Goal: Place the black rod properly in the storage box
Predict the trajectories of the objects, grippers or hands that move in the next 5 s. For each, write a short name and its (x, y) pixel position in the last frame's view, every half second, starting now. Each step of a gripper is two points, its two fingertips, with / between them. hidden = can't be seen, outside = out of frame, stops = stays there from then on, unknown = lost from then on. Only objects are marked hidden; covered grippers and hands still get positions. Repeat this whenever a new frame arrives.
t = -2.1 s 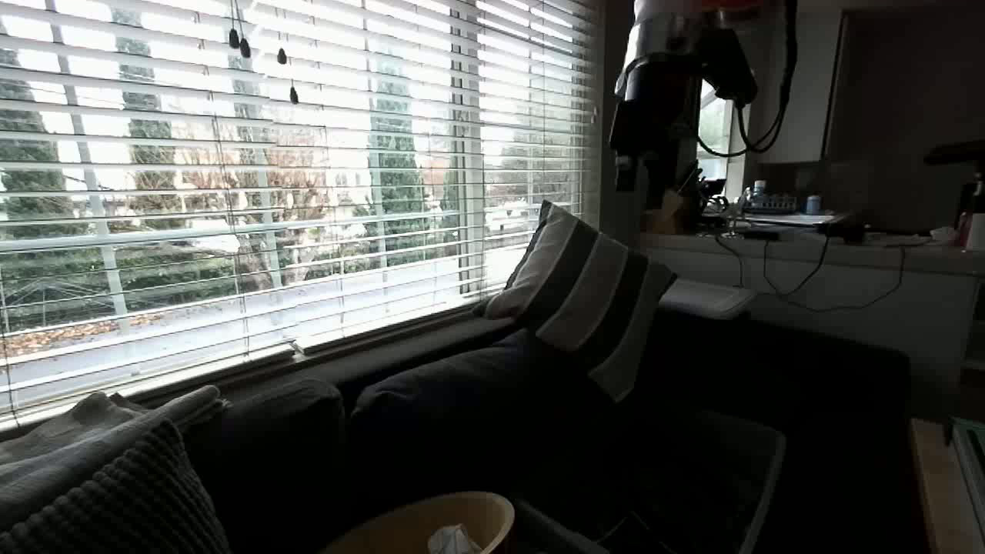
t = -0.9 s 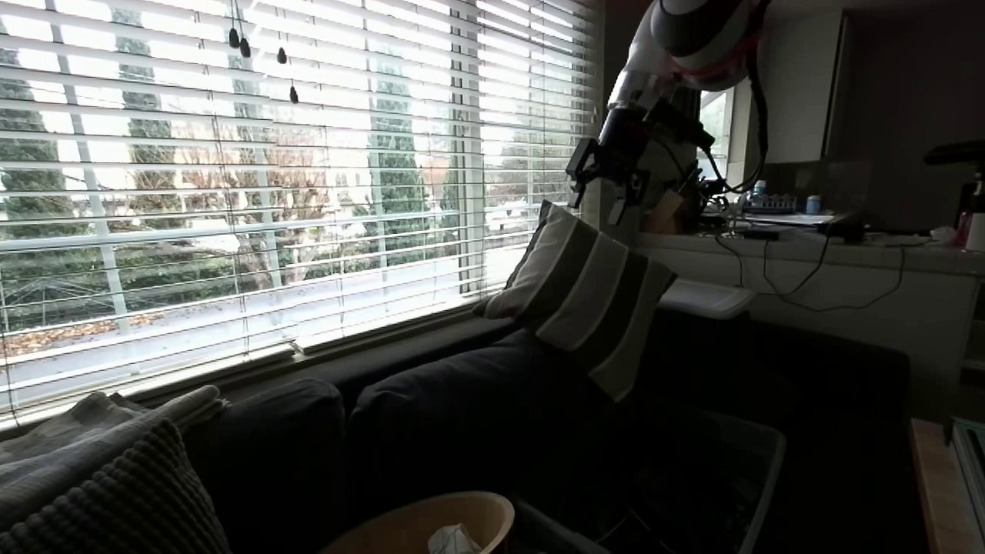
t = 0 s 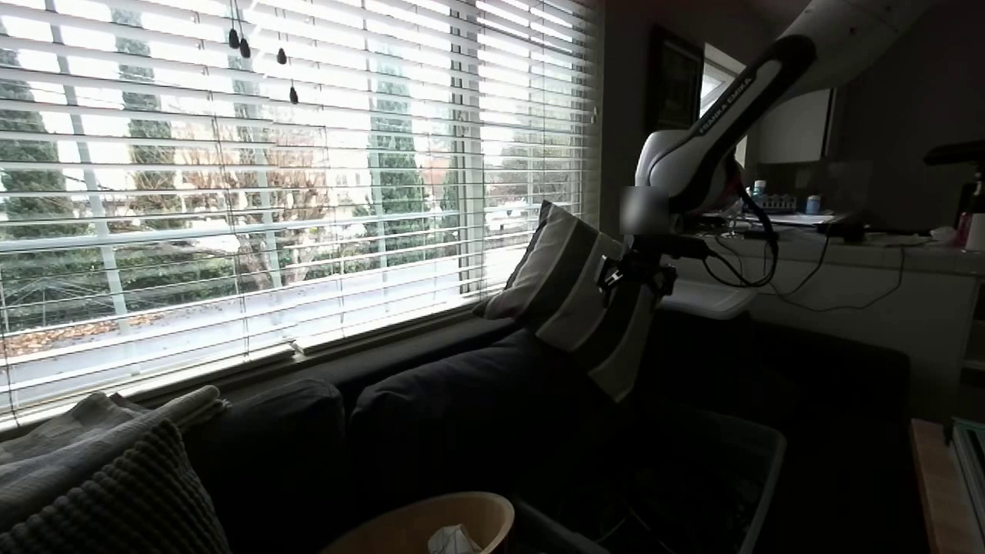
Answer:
black robot gripper: (603, 306)/(651, 315) (618, 352)/(664, 356) (628, 379)/(676, 381) (631, 385)/(679, 387) (630, 401)/(677, 404) (628, 432)/(674, 435) (627, 454)/(673, 455) (628, 475)/(674, 475) (628, 490)/(674, 489) (630, 498)/(675, 495) (631, 504)/(676, 499)

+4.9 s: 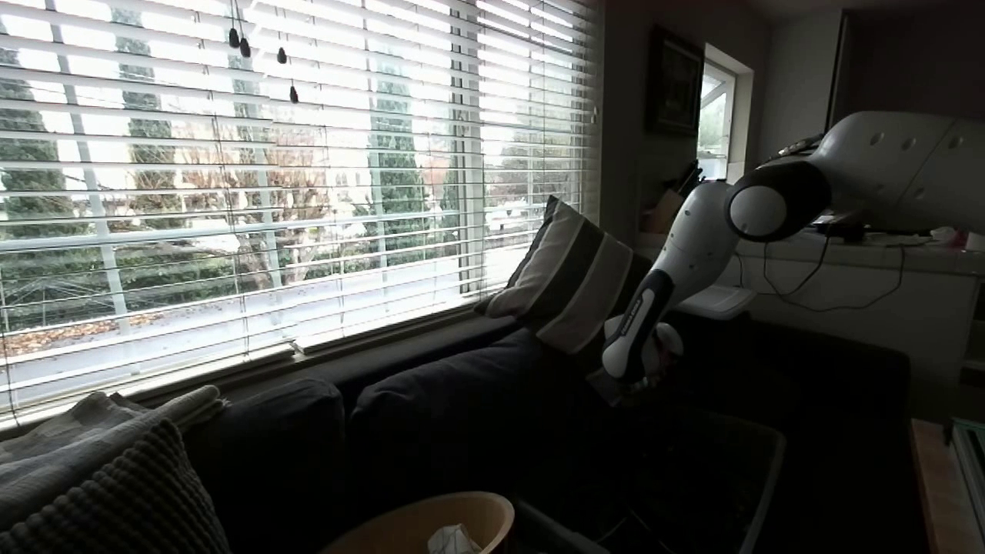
black robot gripper: (631, 505)/(676, 500) (633, 497)/(677, 492) (636, 490)/(679, 484) (638, 486)/(681, 481) (643, 489)/(684, 484) (644, 490)/(685, 486) (639, 483)/(681, 479) (638, 471)/(681, 470) (643, 456)/(686, 457) (649, 440)/(690, 444) (653, 415)/(694, 422)

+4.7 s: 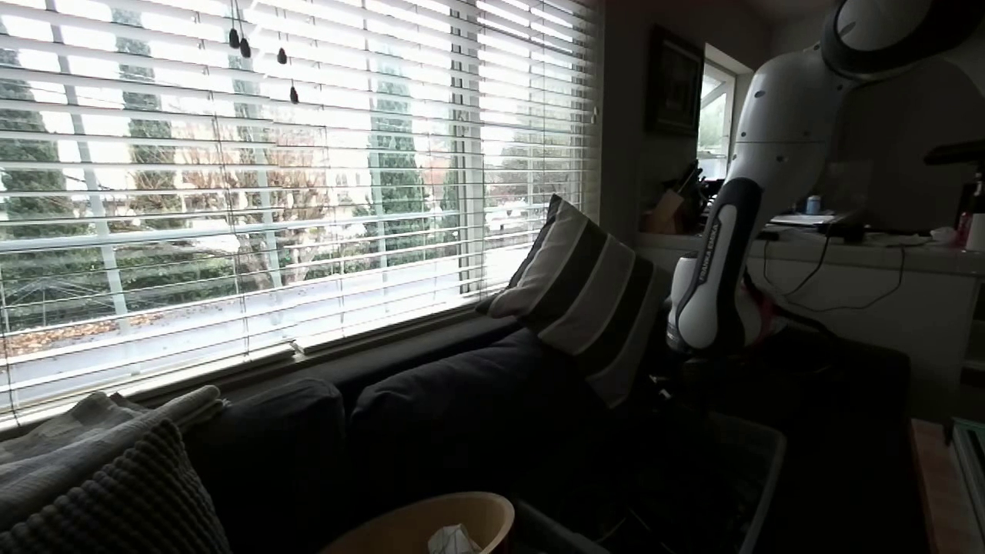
black robot gripper: (651, 432)/(693, 439) (655, 401)/(696, 408) (653, 396)/(693, 403) (650, 393)/(690, 399) (648, 412)/(687, 416) (648, 414)/(686, 418) (648, 417)/(685, 420) (647, 422)/(684, 425) (644, 429)/(681, 432) (642, 437)/(679, 440) (640, 429)/(677, 434)

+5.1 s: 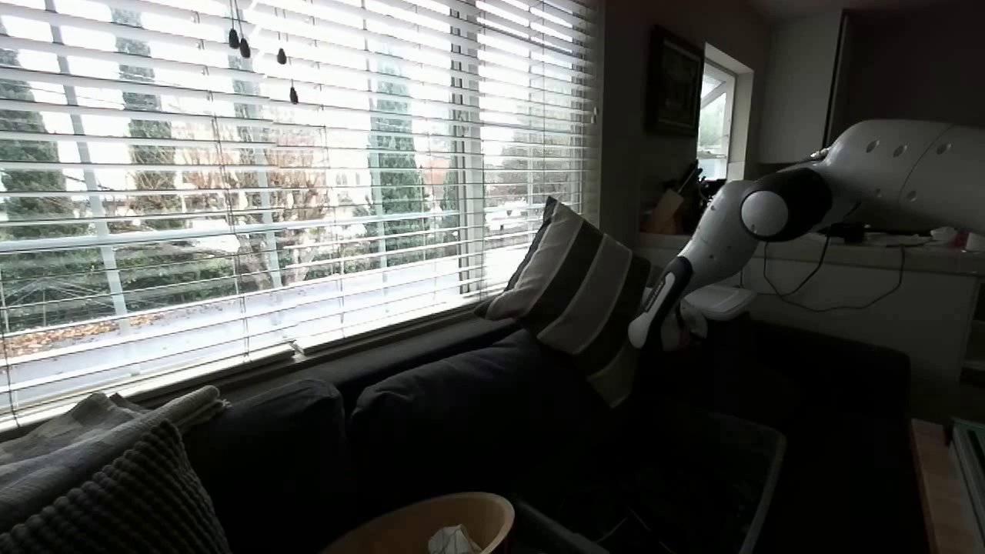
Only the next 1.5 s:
black robot gripper: (640, 428)/(677, 432) (645, 410)/(682, 418) (659, 397)/(694, 406) (686, 387)/(720, 398)

